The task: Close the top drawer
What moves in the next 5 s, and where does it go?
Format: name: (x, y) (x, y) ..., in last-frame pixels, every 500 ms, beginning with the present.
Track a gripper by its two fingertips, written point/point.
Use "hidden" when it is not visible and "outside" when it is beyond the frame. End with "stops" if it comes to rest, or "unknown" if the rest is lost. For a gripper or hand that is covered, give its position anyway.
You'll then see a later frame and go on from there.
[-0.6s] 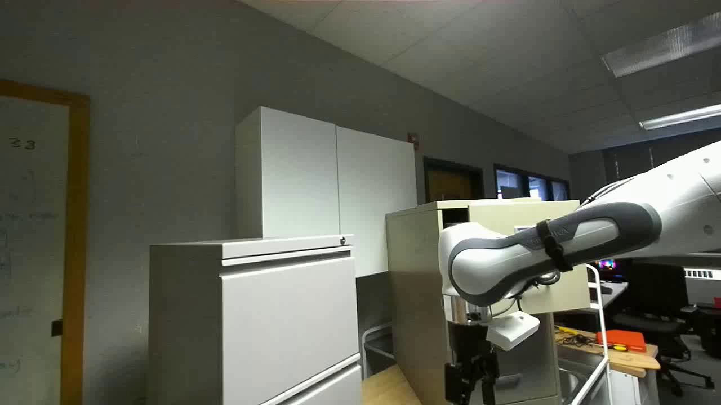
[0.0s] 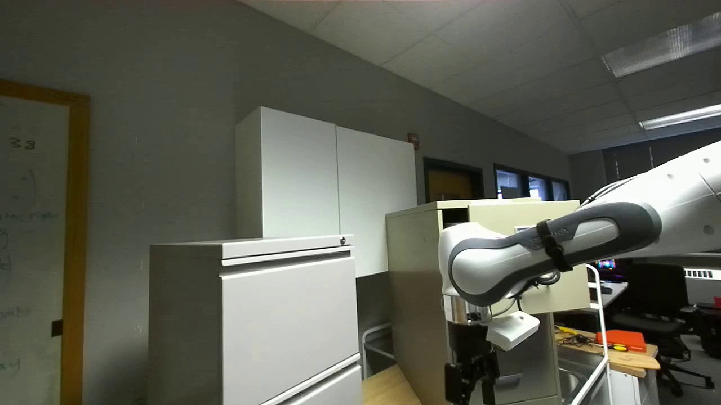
gripper: outside outside (486, 404)/outside (468, 378)/(442, 391) (458, 344)/(446, 349) (480, 321)/(479, 321) (509, 299)/(508, 299) (507, 267)/(506, 267) (503, 250)/(502, 250) (481, 245)/(481, 245) (473, 244)/(472, 244)

